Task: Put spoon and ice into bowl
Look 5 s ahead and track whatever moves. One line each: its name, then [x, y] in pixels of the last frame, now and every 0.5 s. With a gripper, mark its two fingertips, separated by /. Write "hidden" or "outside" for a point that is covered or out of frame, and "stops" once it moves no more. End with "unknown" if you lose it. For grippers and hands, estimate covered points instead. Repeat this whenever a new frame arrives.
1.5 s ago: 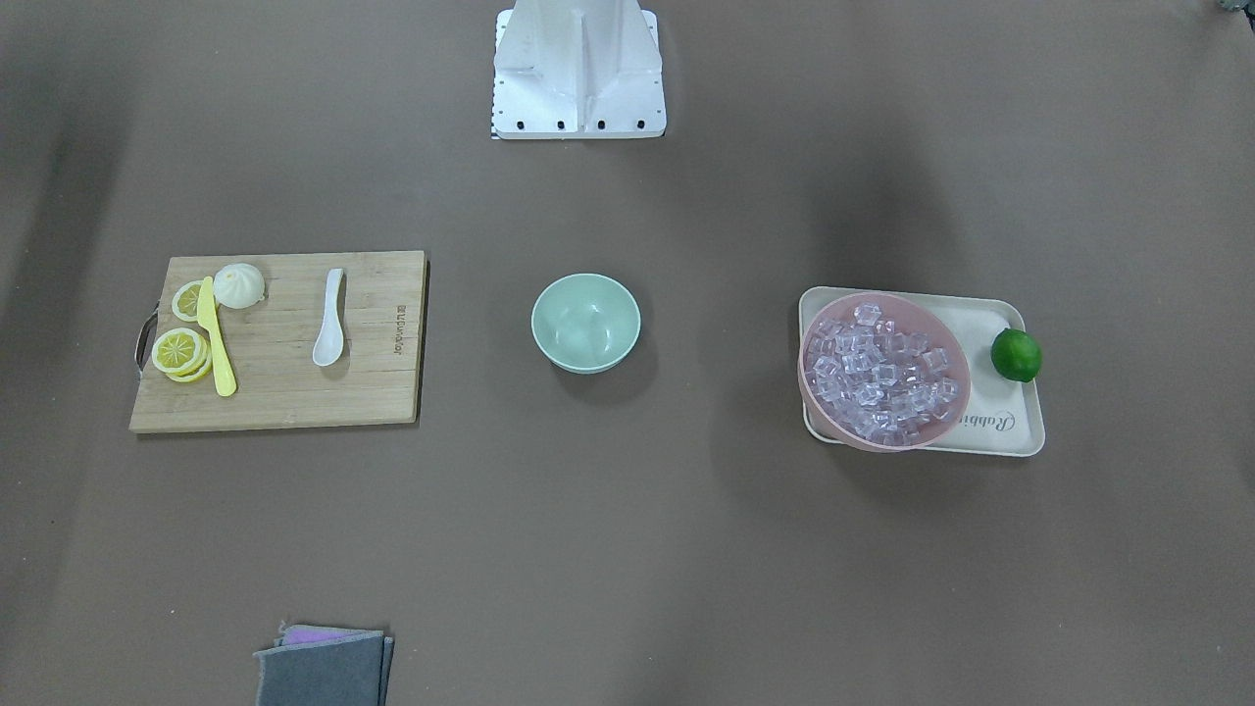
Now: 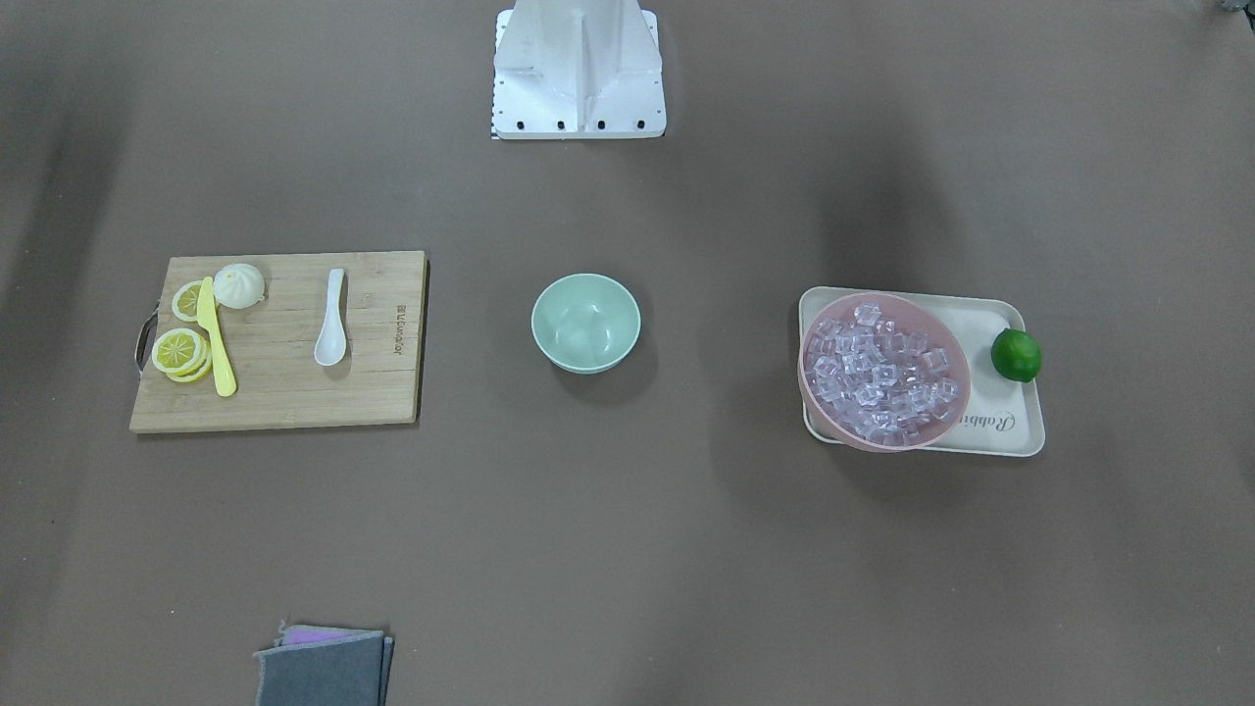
robot's left gripper: outside outside outside outside outside outside outside/[1192, 277] [1169, 311]/[1089, 308] [1118, 337]/[1039, 349] [1032, 364]/[957, 380] [976, 379]/[923, 396]

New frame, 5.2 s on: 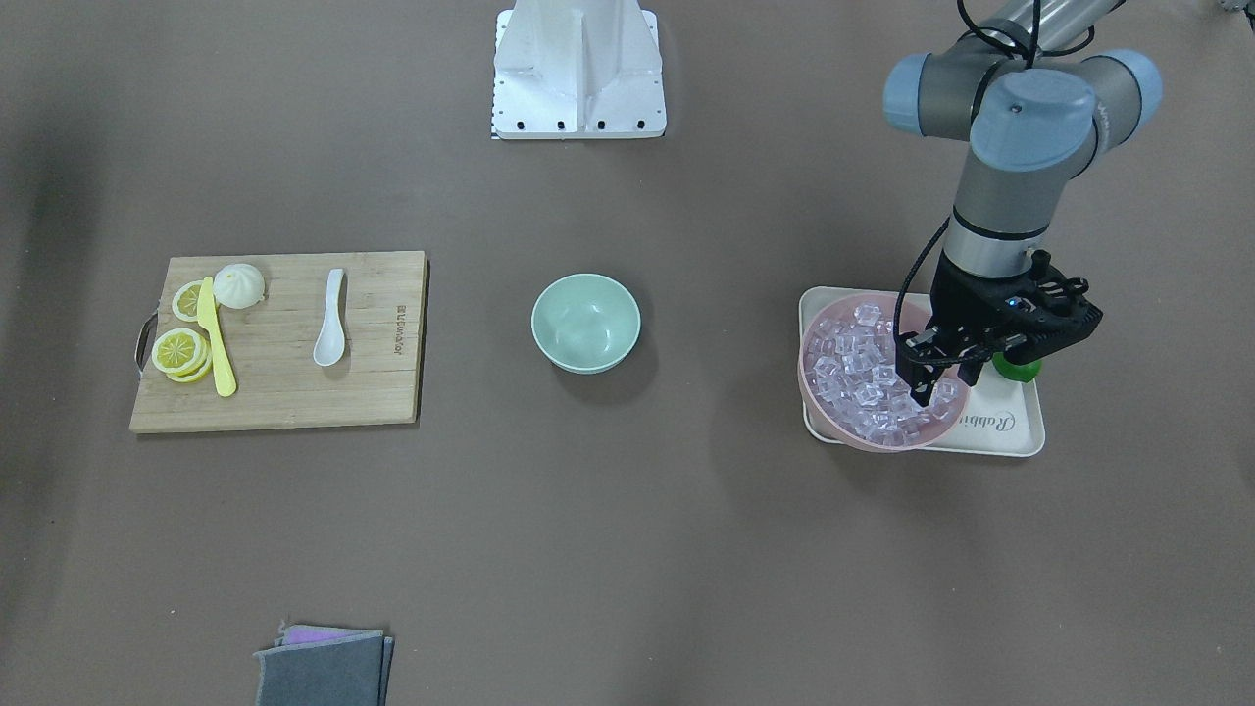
clear ice cube: [922, 398] [922, 398] [922, 398] [922, 398] [922, 398] [923, 399] [925, 400] [923, 395] [916, 382] [898, 373] [835, 385]
robot's left gripper: [965, 383]/[921, 401] [963, 383]/[924, 407] [937, 378]/[900, 403] [941, 379]/[905, 405] [942, 380]/[907, 405] [941, 382]/[907, 406] [940, 385]/[909, 408] [929, 391]/[915, 401] [931, 370]/[917, 379] [909, 367]/[894, 376] [845, 384]/[829, 392]
robot's right gripper: outside outside outside outside outside outside outside outside outside [110, 245]/[34, 257] [263, 264]/[191, 275]

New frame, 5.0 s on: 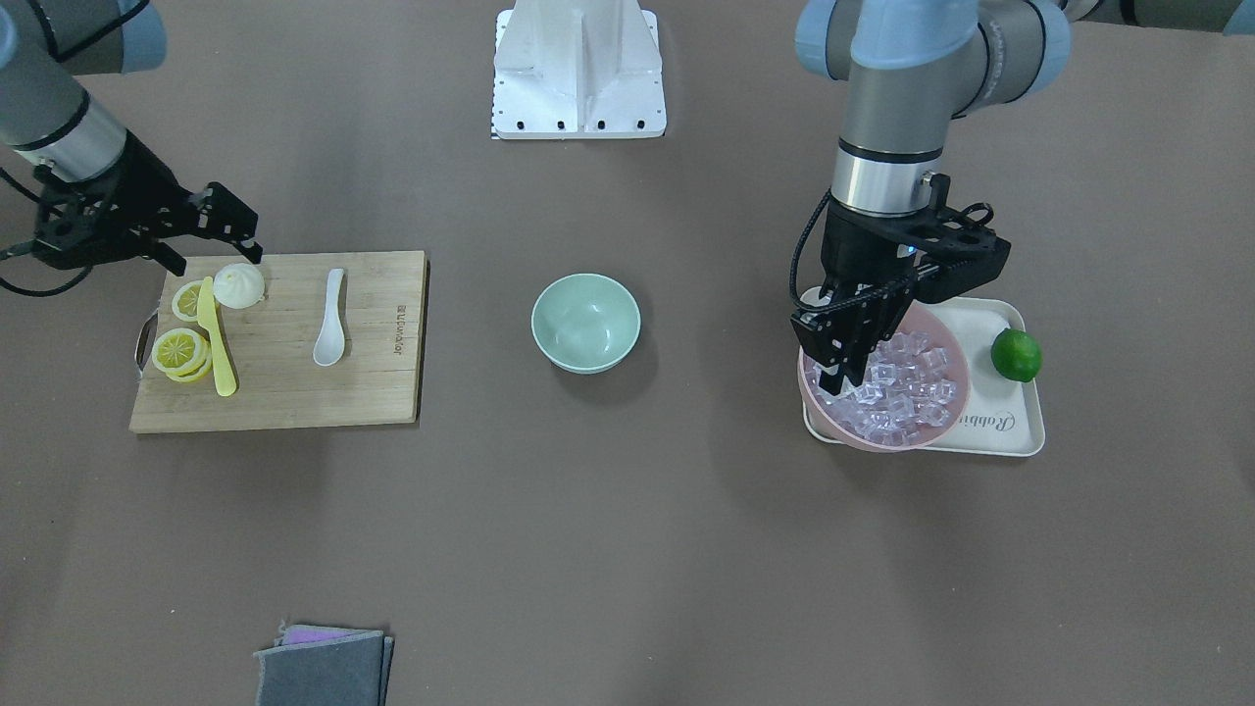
white spoon: [329, 320] [329, 320] [329, 320] [329, 321] [327, 323] [326, 325] [332, 327] [346, 330] [359, 333] [375, 328] [426, 312]
clear ice cube: [839, 386] [785, 376] [730, 366] [703, 361] [701, 361] [699, 361] [683, 347] [653, 320] [623, 293] [596, 317] [590, 323]
robot's left gripper: [851, 384]/[834, 392] [788, 380]/[769, 386] [728, 362]/[709, 367] [715, 356]/[696, 360] [715, 356]/[696, 360] [713, 357]/[694, 362] [711, 357]/[692, 362] [693, 344]/[675, 347] [630, 292]/[612, 294] [605, 313]/[588, 314] [636, 319]/[589, 322]
robot's right gripper: [252, 262]/[180, 273] [343, 283]/[273, 296] [364, 287]/[302, 299] [360, 293]/[306, 303] [369, 303]/[317, 313] [358, 314]/[318, 321] [337, 325]/[324, 327] [341, 325]/[327, 327] [377, 320]/[363, 323] [393, 317]/[378, 319] [419, 307]/[405, 310]

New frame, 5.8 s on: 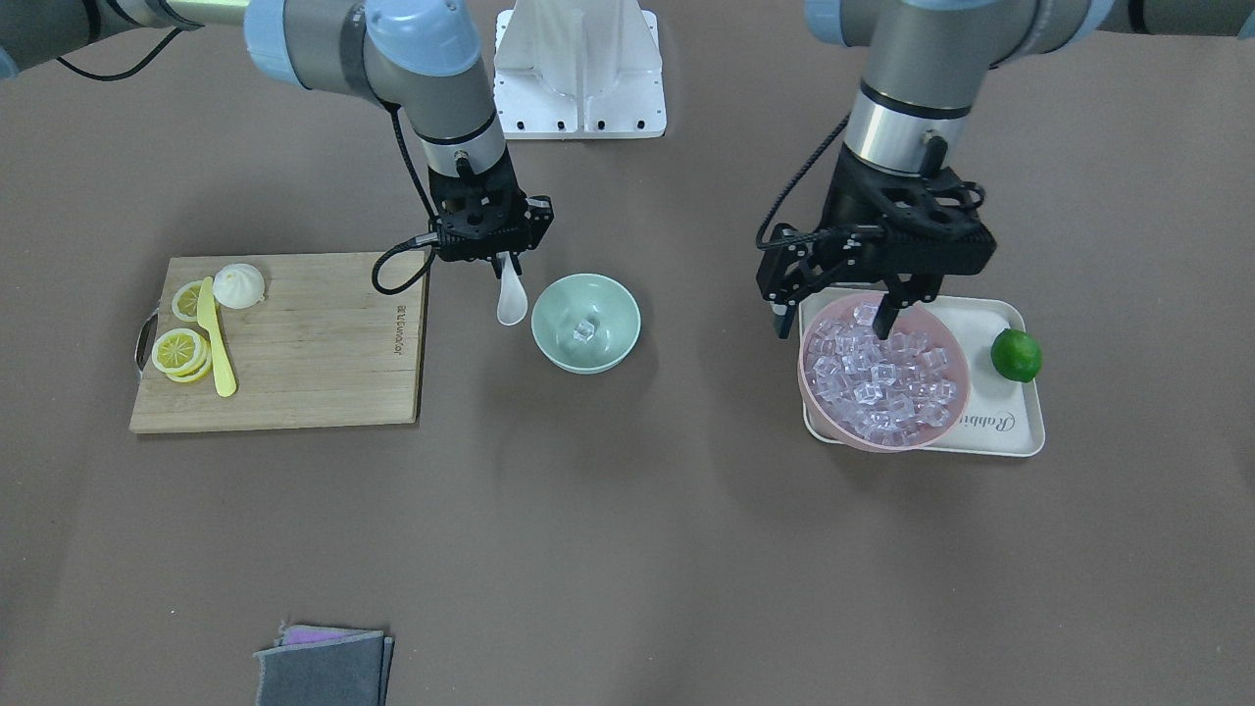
white spoon: [510, 286] [557, 286] [592, 291] [602, 305] stops
robot's left gripper: [872, 336]/[782, 334] [930, 354]/[838, 351] [958, 358]/[865, 355] [1009, 363]/[918, 361] [1131, 356]/[1035, 350] outside/[1208, 319] outside outside outside outside outside
robot's right gripper: [522, 279]/[508, 281] [575, 281]/[562, 283] [609, 283]/[594, 285] [595, 307]/[529, 317] [358, 333]/[271, 362] [132, 326]/[34, 351] outside outside outside outside outside

